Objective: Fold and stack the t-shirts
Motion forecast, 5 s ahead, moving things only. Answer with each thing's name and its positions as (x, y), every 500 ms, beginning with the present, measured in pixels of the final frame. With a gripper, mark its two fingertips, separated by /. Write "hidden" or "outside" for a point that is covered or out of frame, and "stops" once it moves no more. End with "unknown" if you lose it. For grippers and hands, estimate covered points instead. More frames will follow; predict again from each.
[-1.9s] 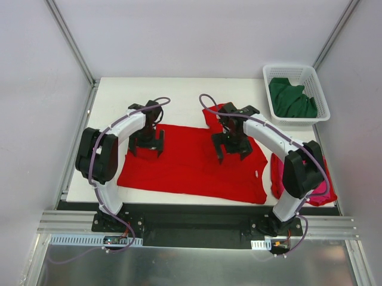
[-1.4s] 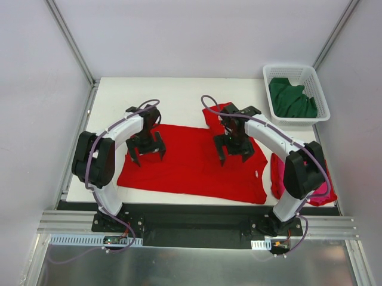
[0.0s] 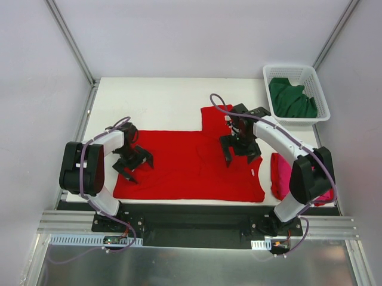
robot's left gripper: (135, 184)/(150, 169) (131, 154)/(146, 139) (131, 174)/(147, 160) (131, 180)/(147, 167) (134, 185)/(150, 172) (131, 183)/(148, 171) (128, 186)/(146, 175) (124, 187)/(143, 177) (129, 158)/(148, 146) (139, 156)/(157, 145) (140, 157)/(157, 146)
robot's right gripper: (228, 166)/(248, 163) (224, 168)/(243, 164) (221, 180)/(240, 174) (220, 183)/(238, 176) (219, 184)/(237, 178) (221, 188)/(239, 182) (221, 188)/(239, 182) (218, 173)/(237, 168) (216, 133)/(235, 131) (213, 124)/(231, 122) (217, 122)/(233, 122)

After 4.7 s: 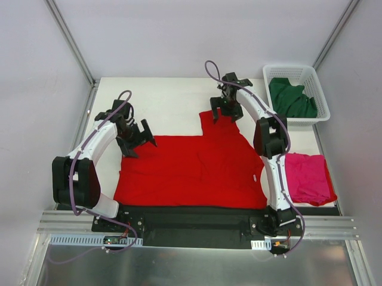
robot's right gripper: (215, 123)/(232, 122) (218, 121)/(234, 122) (215, 114)/(230, 118) (212, 112)/(227, 115) (211, 110)/(226, 113) (211, 104)/(227, 105) (213, 107)/(229, 108) (214, 106)/(229, 107) (213, 106)/(225, 107) (217, 108)/(225, 108) (222, 109)/(224, 109)

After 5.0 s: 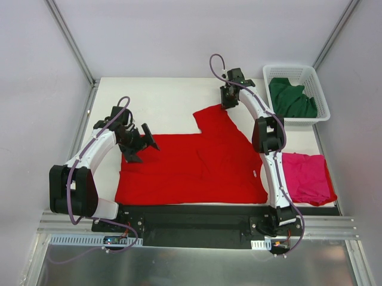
robot's left gripper: (142, 161)/(159, 149) (124, 148)/(140, 135) (110, 136)/(128, 127) (112, 143)/(129, 137) (111, 143)/(129, 138) (117, 143)/(133, 140) (119, 138)/(132, 135) (123, 138)/(128, 137) (125, 138)/(126, 138) (123, 137)/(123, 137) (122, 134)/(122, 134)

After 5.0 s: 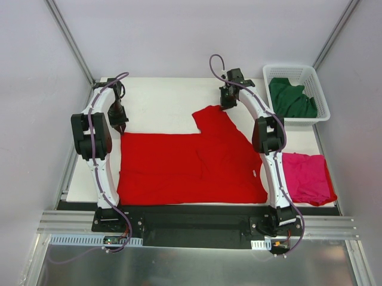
red t-shirt: (193, 164) (193, 163) (193, 161) (194, 158) (195, 155) (195, 155) (194, 154) (193, 153) (194, 154) (194, 155) (194, 158)
robot's left gripper: (122, 134)/(122, 134) (121, 132)/(121, 132) (122, 126)/(123, 126) (132, 120)/(133, 120) (134, 118)/(135, 118) (135, 117)/(135, 117) (131, 113)/(131, 113) (128, 115)/(129, 115) (126, 116)/(126, 116) (124, 121)/(124, 121) (122, 125)/(122, 125)
robot's right gripper: (221, 109)/(221, 109) (221, 102)/(221, 102) (227, 94)/(227, 94) (233, 91)/(233, 91) (238, 88)/(238, 88) (241, 92)/(241, 92) (241, 95)/(241, 95) (247, 95)/(247, 95) (254, 100)/(254, 100) (258, 105)/(258, 105) (257, 111)/(257, 111)

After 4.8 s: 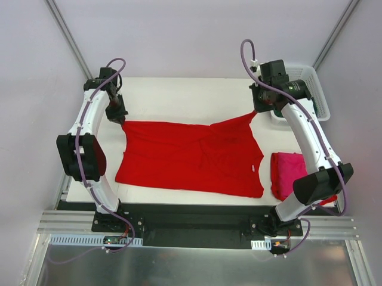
red t-shirt: (194, 157) (194, 159) (194, 161) (193, 162) (193, 164) (193, 165) (193, 166) stops
robot's left gripper: (122, 123)/(123, 123) (121, 126)/(122, 126) (121, 126)/(121, 126) (121, 130)/(122, 130) (121, 131)/(122, 131) (121, 133)/(122, 133) (121, 138)/(121, 137) (121, 141)/(121, 141) (121, 145)/(122, 145) (121, 150)/(121, 150) (112, 151)/(133, 148)
robot's right gripper: (258, 109)/(258, 109) (260, 116)/(260, 116) (261, 126)/(261, 126) (261, 127)/(261, 127) (260, 133)/(260, 133) (260, 136)/(260, 136) (258, 141)/(258, 141) (259, 146)/(259, 146) (259, 151)/(259, 151) (258, 154)/(258, 154) (257, 157)/(257, 157)

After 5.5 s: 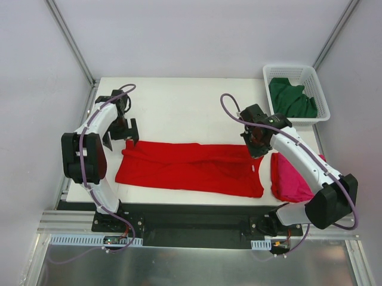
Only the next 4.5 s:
robot's left gripper: (112, 149)/(133, 146) (110, 167)/(131, 165) (106, 165)/(129, 163) (109, 153)/(131, 149) (113, 155)/(135, 152) stops
robot's right gripper: (256, 157)/(256, 157) (255, 158)/(255, 158) (254, 158)/(254, 158) (250, 161)/(260, 158) (242, 156)/(247, 154) (234, 153)/(239, 152) (236, 156)/(241, 155) (238, 160)/(243, 159) (238, 160)/(240, 160) (238, 159)/(238, 159)

